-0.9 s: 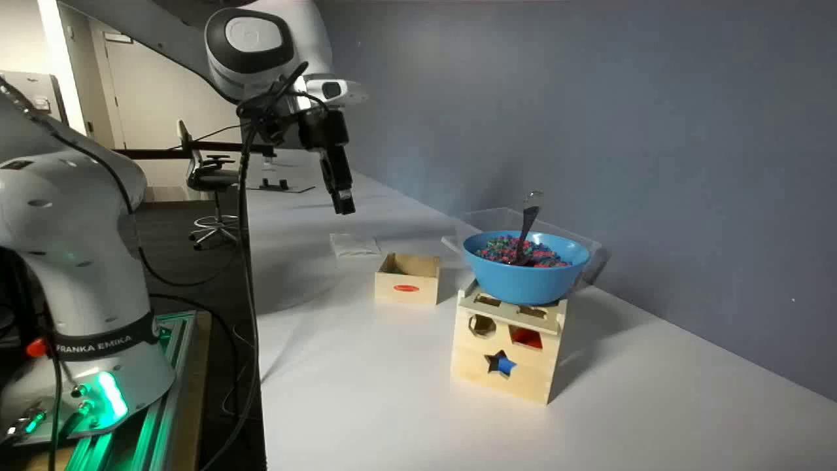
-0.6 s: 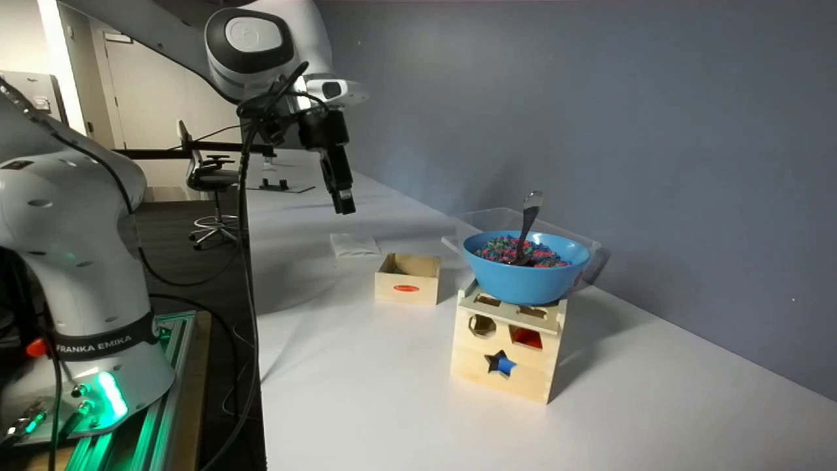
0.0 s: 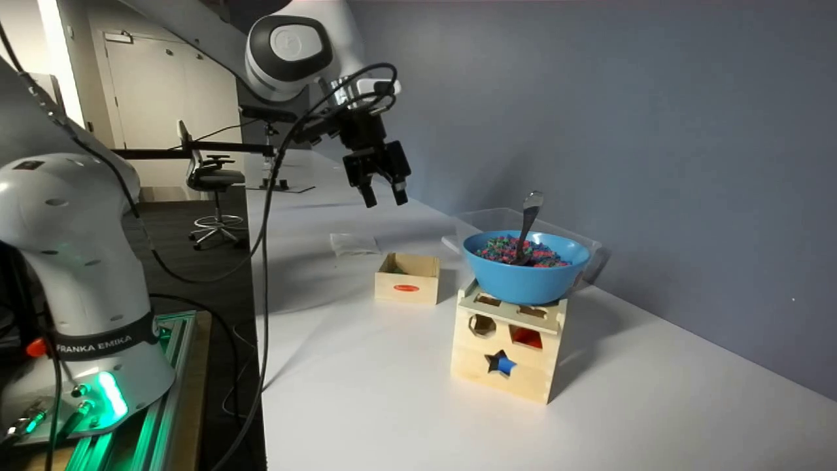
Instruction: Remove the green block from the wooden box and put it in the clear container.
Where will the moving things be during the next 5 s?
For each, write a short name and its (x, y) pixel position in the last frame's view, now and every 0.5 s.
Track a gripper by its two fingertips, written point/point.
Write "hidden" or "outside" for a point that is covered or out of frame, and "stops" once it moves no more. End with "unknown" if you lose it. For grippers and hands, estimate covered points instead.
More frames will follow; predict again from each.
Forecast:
gripper: (402, 203)/(374, 206) (414, 214)/(379, 212) (411, 225)/(375, 221) (414, 250)/(374, 246) (433, 255)/(394, 251) (428, 261)/(391, 257) (430, 272)/(395, 266) (421, 275)/(396, 270) (421, 274)/(392, 269) (425, 281)/(396, 277) (420, 279)/(408, 278)

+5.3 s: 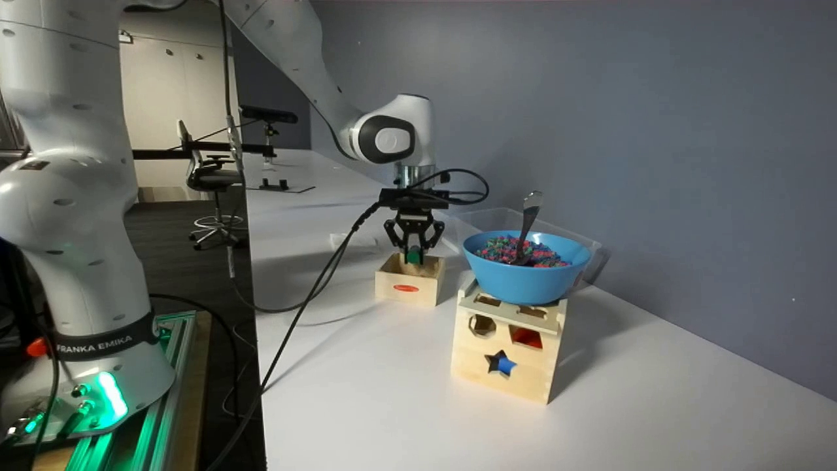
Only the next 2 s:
green block: (413, 258) (441, 212) hidden hidden hidden
gripper: (421, 264)/(409, 263) (449, 216)/(436, 218) (498, 205)/(484, 208) (520, 204)/(507, 208) (528, 196)/(503, 202)

